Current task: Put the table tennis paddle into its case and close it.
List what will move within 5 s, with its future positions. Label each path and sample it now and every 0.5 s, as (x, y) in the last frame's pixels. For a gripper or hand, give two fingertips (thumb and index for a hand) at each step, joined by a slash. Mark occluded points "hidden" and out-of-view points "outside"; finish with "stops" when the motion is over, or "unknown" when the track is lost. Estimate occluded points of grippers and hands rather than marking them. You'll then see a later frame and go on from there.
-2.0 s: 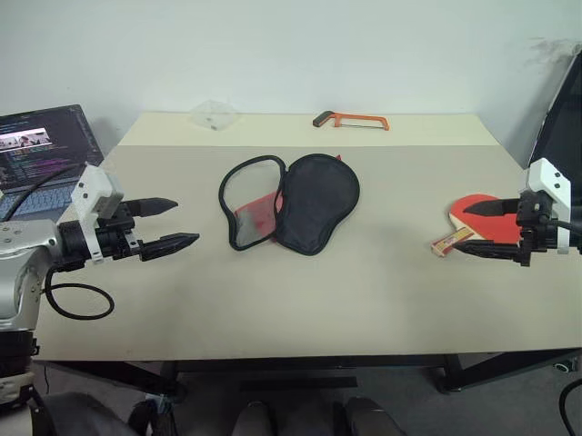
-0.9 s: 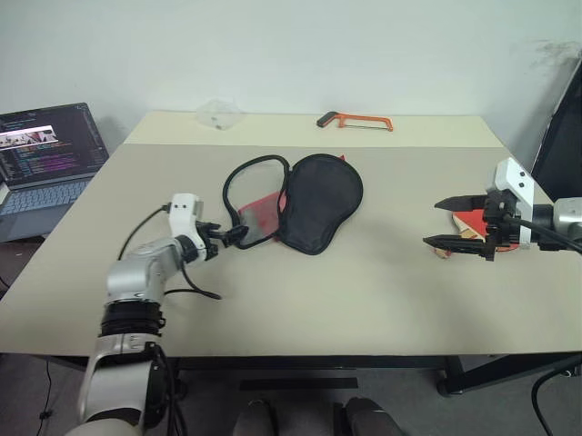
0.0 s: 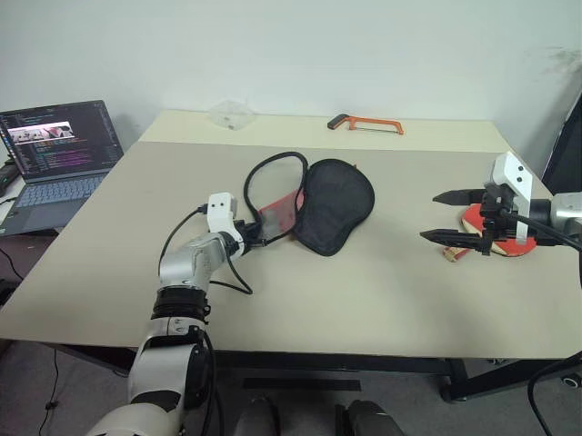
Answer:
red and black paddle case: (311, 203) (327, 194) (332, 193) (353, 196) (360, 192) (362, 194) (369, 199) (372, 200) (369, 199) stops
left gripper: (258, 225)/(262, 228) (269, 210)/(273, 213) (271, 199)/(275, 202) (297, 197)/(301, 200) (308, 191)/(311, 194) (316, 197)/(320, 199) (330, 207)/(334, 209) (335, 208)/(343, 213) (319, 204)/(341, 221) (238, 199)/(263, 221) (222, 195)/(244, 223)
right gripper: (432, 199)/(419, 233) (433, 197)/(418, 232) (432, 196)/(417, 230) (432, 199)/(416, 233) (429, 197)/(414, 232) (428, 198)/(413, 233) (428, 198)/(413, 233) (432, 196)/(414, 230) (452, 197)/(426, 216) (486, 213)/(462, 219) (475, 233)/(455, 236)

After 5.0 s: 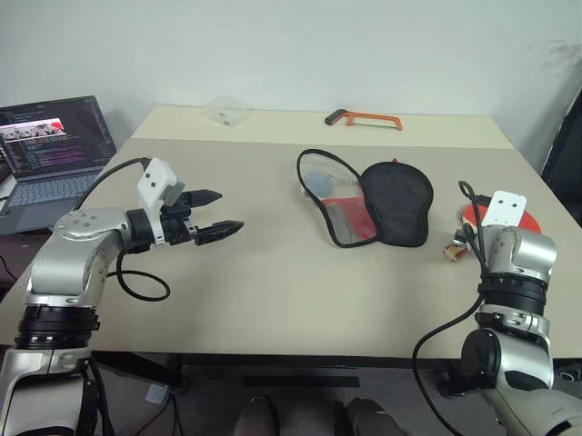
red table tennis paddle: (495, 227) (486, 223) (475, 163) (387, 173) (387, 187) (386, 189) (389, 191) (396, 192) stops
left gripper: (222, 195)/(244, 223) (227, 195)/(248, 223) (226, 195)/(247, 223) (227, 203)/(249, 231) (229, 205)/(251, 233) (228, 207)/(250, 234) (230, 207)/(253, 233) (238, 203)/(259, 229) (272, 206)/(287, 228) (294, 221)/(298, 225) (355, 205)/(358, 209)
right gripper: (475, 233)/(455, 236) (464, 239)/(452, 233) (473, 193)/(460, 190) (397, 208)/(384, 207) (397, 220)/(384, 219) (398, 221)/(382, 219) (412, 213)/(386, 215) (440, 191)/(405, 208) (469, 207)/(444, 235) (467, 209)/(446, 241) (459, 213)/(437, 245)

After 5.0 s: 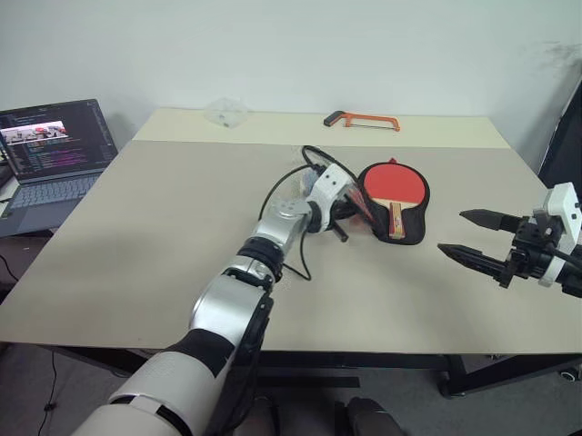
red and black paddle case: (375, 195) (393, 200) (387, 198) (396, 200) (396, 200) (396, 200) (392, 199) (386, 198) (381, 212) (378, 234) (374, 257)
red table tennis paddle: (395, 193) (395, 193) (387, 191) (395, 193) (395, 193) (395, 193) (391, 192) (385, 192) (380, 204) (375, 225) (370, 246)
left gripper: (355, 205)/(358, 209) (387, 209)/(390, 213) (288, 220)/(293, 225) (226, 207)/(245, 232) (226, 207)/(246, 234) (239, 227)/(254, 257) (244, 231)/(258, 262) (244, 228)/(258, 259) (246, 226)/(260, 257) (248, 224)/(261, 255) (250, 222)/(263, 253)
right gripper: (459, 213)/(437, 245) (455, 202)/(431, 233) (457, 188)/(428, 198) (440, 206)/(435, 208) (420, 209)/(417, 214) (416, 213)/(414, 220) (404, 214)/(403, 221) (389, 213)/(389, 218) (382, 232)/(382, 237) (379, 266)/(379, 271) (375, 300)/(375, 305)
human hand: outside outside outside (15, 418)/(8, 340) outside (18, 400)/(8, 343) outside outside outside outside outside

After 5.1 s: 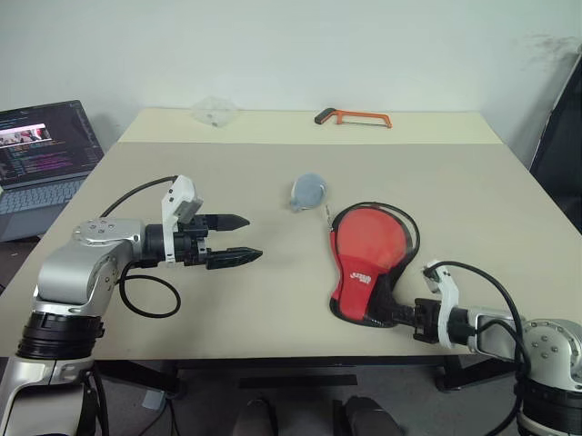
red and black paddle case: (373, 262) (367, 279) (365, 278) (366, 275) (364, 275) (351, 273) (346, 277) (352, 278) stops
red table tennis paddle: (369, 251) (365, 267) (364, 266) (366, 263) (363, 263) (351, 263) (346, 265) (352, 267) stops
blue and white plush keychain: (308, 192) (316, 202) (320, 203) (321, 202) (320, 204) (314, 201) (316, 201) (323, 201) (326, 202) (326, 202) (332, 201)
left gripper: (250, 222)/(263, 253) (250, 224)/(262, 254) (250, 222)/(262, 252) (251, 222)/(263, 252) (251, 221)/(264, 251) (252, 221)/(265, 251) (251, 218)/(265, 247) (249, 199)/(268, 225) (267, 184)/(288, 208) (307, 186)/(327, 208) (329, 196)/(336, 203)
right gripper: (375, 307)/(375, 312) (376, 327)/(376, 332) (383, 321)/(382, 328) (408, 288)/(399, 296) (426, 252)/(411, 258) (395, 250)/(391, 254) (396, 253)/(392, 257) (393, 231)/(389, 235) (353, 227)/(349, 231) (343, 247)/(339, 251) (340, 254)/(336, 258)

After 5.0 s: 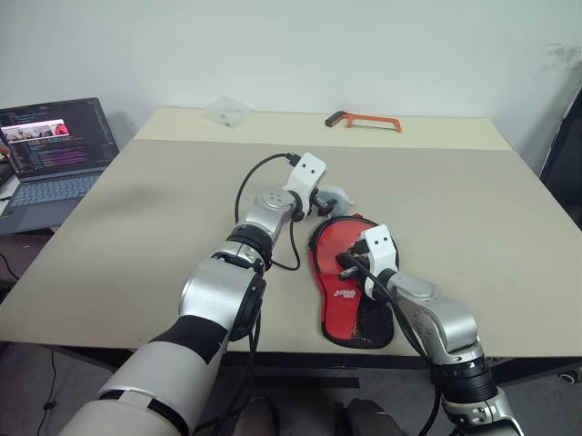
blue and white plush keychain: (332, 201) (334, 201) (337, 201) (337, 198) (335, 178) (342, 169) (358, 169) (380, 176) (380, 180) (373, 188) (366, 195)
white VR controller: hidden (9, 146) (40, 158) (71, 151) (106, 104) (159, 110) (195, 112) (200, 132) (162, 150) hidden hidden
left gripper: (329, 196)/(336, 203) (334, 199)/(340, 205) (342, 207)/(346, 211) (336, 205)/(339, 208) (336, 184)/(339, 188) (345, 175)/(348, 179) (357, 171)/(360, 175) (373, 171)/(377, 174) (371, 174)/(377, 178) (351, 163)/(363, 181) (329, 159)/(343, 188)
right gripper: (340, 254)/(336, 258) (338, 246)/(334, 249) (329, 259)/(325, 261) (327, 265)/(323, 268) (324, 270)/(320, 272) (322, 288)/(318, 290) (324, 295)/(320, 298) (325, 298)/(321, 301) (323, 296)/(319, 299) (364, 276)/(348, 285) (393, 268)/(372, 281)
human hand: (0, 144)/(10, 153) (8, 136)/(48, 158) (47, 141)/(85, 165) (90, 138)/(85, 161) (125, 109)/(118, 124) (178, 122)/(171, 119) (213, 133)/(204, 91) (208, 161)/(222, 121) (171, 178)/(193, 127) outside outside

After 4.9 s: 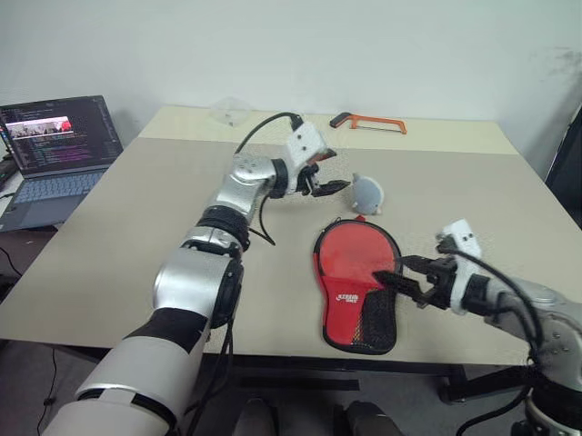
red and black paddle case: (358, 283) (355, 282) (350, 281) (346, 280) (349, 284) (352, 292) (357, 298) (361, 298) stops
red table tennis paddle: (357, 272) (355, 270) (350, 269) (345, 269) (347, 273) (351, 280) (356, 285) (360, 285) stops
blue and white plush keychain: (366, 195) (363, 195) (357, 194) (352, 193) (354, 195) (356, 199) (361, 201) (366, 200) stops
left gripper: (336, 154)/(351, 183) (302, 180)/(313, 208) (284, 188)/(296, 215) (279, 186)/(292, 213) (278, 185)/(291, 212) (276, 186)/(290, 212) (284, 183)/(298, 208) (321, 176)/(339, 197) (341, 185)/(359, 199) (346, 193)/(363, 204) (324, 193)/(339, 213)
right gripper: (397, 260)/(372, 274) (381, 300)/(373, 309) (363, 312)/(363, 318) (354, 311)/(354, 316) (362, 318)/(362, 323) (372, 316)/(371, 321) (397, 308)/(381, 320) (349, 275)/(342, 280) (329, 266)/(326, 268) (326, 272)/(322, 274) (386, 210)/(358, 230)
human hand: outside outside outside outside outside outside outside outside (0, 118)/(63, 134) (0, 133)/(11, 145) outside

